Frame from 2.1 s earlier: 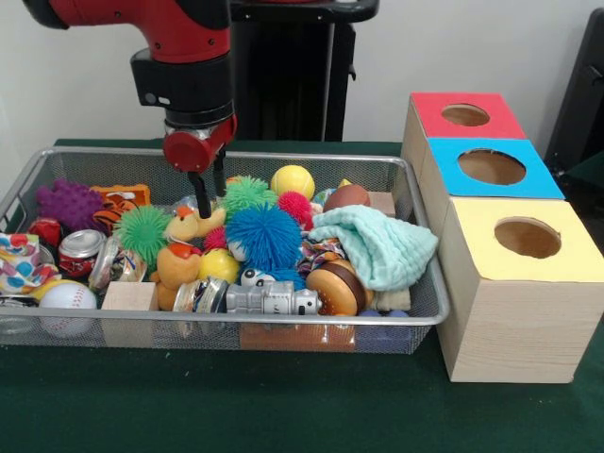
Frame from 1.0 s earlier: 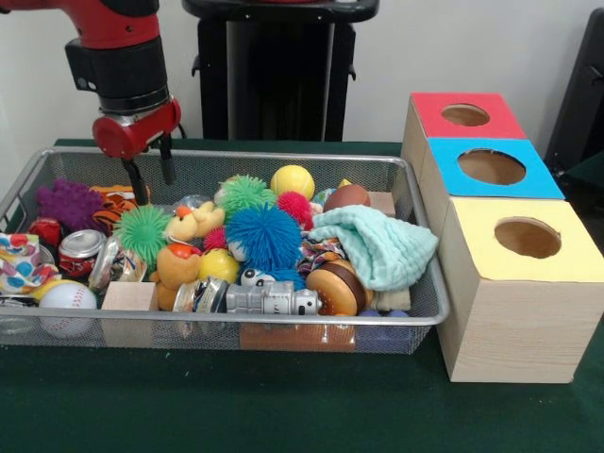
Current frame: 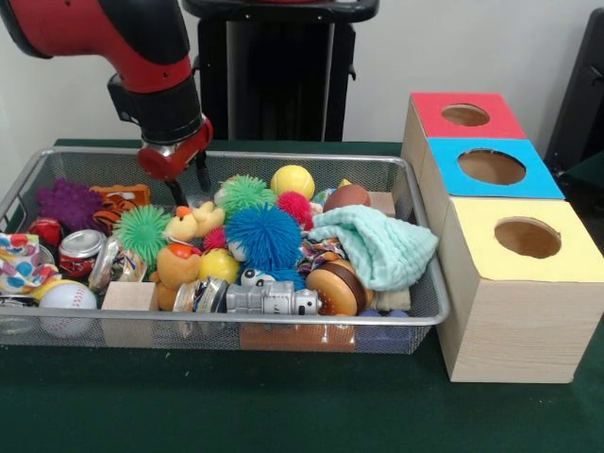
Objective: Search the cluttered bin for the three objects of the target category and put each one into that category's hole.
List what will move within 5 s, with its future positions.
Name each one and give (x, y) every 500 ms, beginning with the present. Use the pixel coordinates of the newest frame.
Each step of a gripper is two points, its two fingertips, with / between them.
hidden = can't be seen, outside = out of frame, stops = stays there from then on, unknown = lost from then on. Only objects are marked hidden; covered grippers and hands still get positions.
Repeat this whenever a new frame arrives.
crushed clear plastic bottle: (185, 209) (185, 209) (177, 210) (167, 211) (165, 211) (165, 211) (167, 211) (170, 206) (165, 200) (172, 208) (174, 210)
gripper: (205, 192)/(190, 210) (196, 197)/(182, 214) (174, 200)/(159, 217) (170, 202)/(155, 219) (170, 203)/(154, 219) (170, 204)/(154, 220) (163, 211)/(162, 212) (168, 197)/(168, 197) (164, 187)/(164, 187) (172, 173)/(172, 173) (182, 150)/(182, 150)

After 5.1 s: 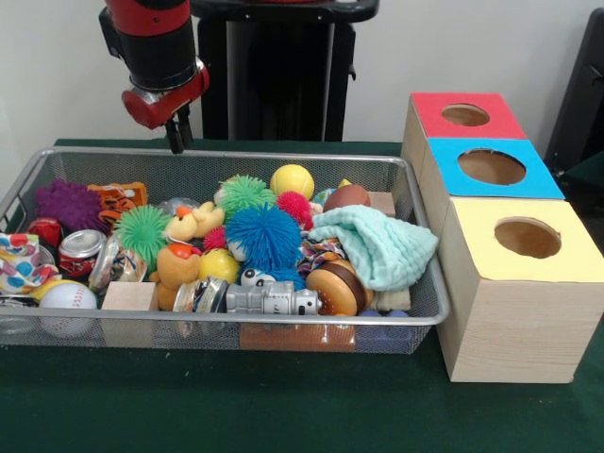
tiger-striped cloth: (114, 210) (114, 210) (114, 210) (114, 210) (113, 210) (112, 212) (107, 217) (103, 222) (107, 223) stops
gripper: (182, 150)/(182, 150) (184, 152)/(184, 152) (181, 179)/(181, 179) (177, 204)/(171, 209) (177, 204)/(156, 221) (174, 203)/(153, 219) (156, 210)/(133, 225) (145, 225)/(119, 239) (155, 229)/(130, 243) (176, 216)/(154, 232) (171, 190)/(149, 206)

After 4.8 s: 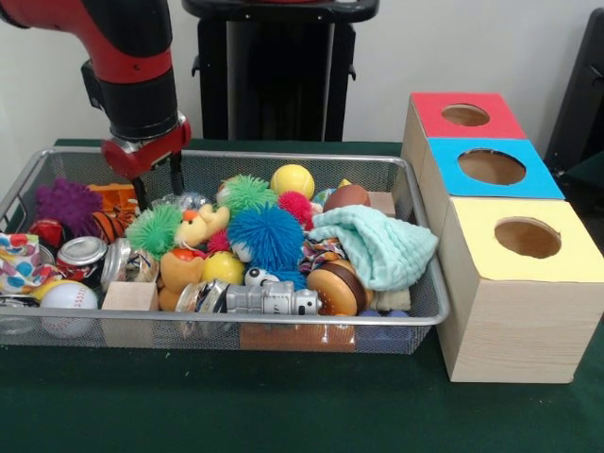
long orange building block: (112, 197) (112, 197) (112, 197) (112, 197) (112, 197) (112, 197) (112, 197) (110, 195) (107, 192) (104, 191) (99, 189)
crushed clear plastic bottle: (181, 207) (181, 207) (181, 207) (181, 207) (180, 207) (180, 206) (179, 206) (171, 205) (159, 205) (145, 205) (133, 206)
gripper: (174, 196)/(152, 212) (164, 183)/(141, 200) (171, 188)/(149, 204) (187, 193)/(167, 210) (218, 198)/(200, 215) (219, 201)/(201, 217) (216, 199)/(199, 216) (206, 196)/(188, 211) (193, 196)/(174, 211) (176, 199)/(157, 213) (166, 201)/(145, 215)

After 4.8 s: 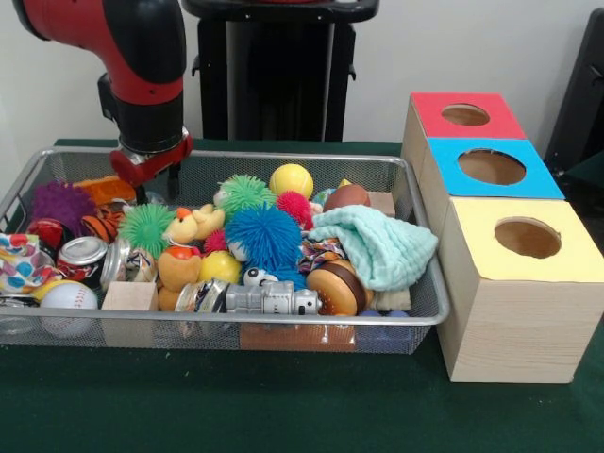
crushed clear plastic bottle: (137, 206) (127, 206) stops
gripper: (169, 200)/(149, 214) (154, 208)/(146, 213) (141, 206)/(140, 207) (151, 197)/(151, 197) (187, 158)/(187, 158) (200, 147)/(200, 147) (178, 160)/(178, 160) (141, 178)/(141, 178) (114, 199)/(114, 199) (87, 230)/(87, 230) (99, 241)/(99, 241)

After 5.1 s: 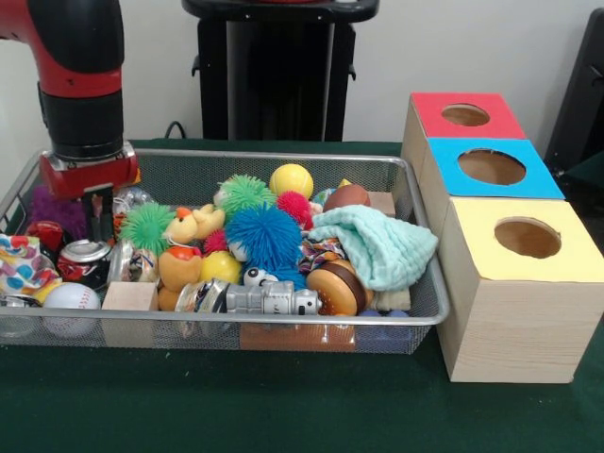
long orange building block: (100, 181) (100, 181) (99, 182) (99, 182) (99, 182) (99, 182) (98, 183) (93, 184) (91, 186) (89, 187) (82, 180)
crushed clear plastic bottle: (126, 203) (124, 203) (124, 203) (125, 203) (125, 203) (125, 203) (125, 203) (122, 205) (120, 208) (115, 212) (110, 213)
gripper: (100, 241)/(100, 241) (137, 228)/(109, 240) (149, 193)/(123, 206) (129, 174)/(102, 186) (126, 177)/(99, 190) (141, 185)/(116, 199) (148, 186)/(125, 200) (139, 187)/(117, 201) (136, 192)/(113, 206) (135, 199)/(111, 213) (124, 216)/(121, 217)

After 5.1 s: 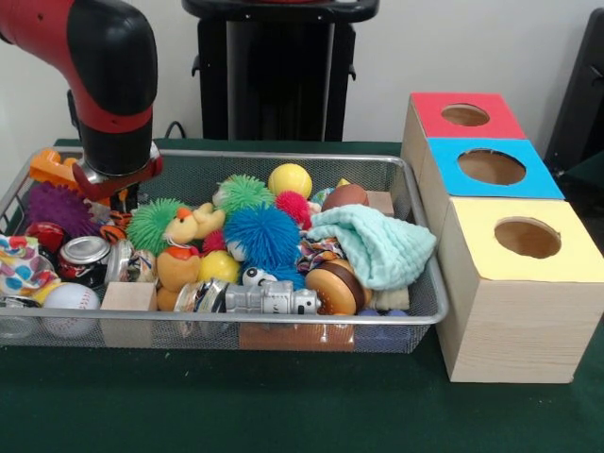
long orange building block: (80, 178) (82, 179) (88, 182) (94, 187) (98, 192) (108, 197) (142, 215) (189, 231) (208, 237) (217, 251) (217, 251)
crushed clear plastic bottle: (109, 213) (109, 213) (111, 214) (113, 219) (114, 221) (116, 221) (118, 206) stops
tiger-striped cloth: (116, 229) (117, 229) (120, 231) (123, 235) (124, 238) (127, 238) (125, 231) stops
green spiky rubber toy: (157, 226) (157, 226) (160, 227) (165, 229) (167, 231) (178, 235) (168, 230) stops
yellow and orange plush animal: (194, 224) (195, 224) (196, 224) (199, 225) (201, 227) (211, 233) (203, 232) stops
gripper: (123, 217)/(121, 217) (122, 216)/(121, 216) (135, 215)/(134, 215) (141, 219)/(141, 219) (141, 221)/(141, 221) (156, 232)/(156, 232) (187, 241)/(187, 241) (240, 257)/(240, 257) (279, 259)/(267, 264) (281, 252)/(247, 265) (236, 222)/(200, 233)

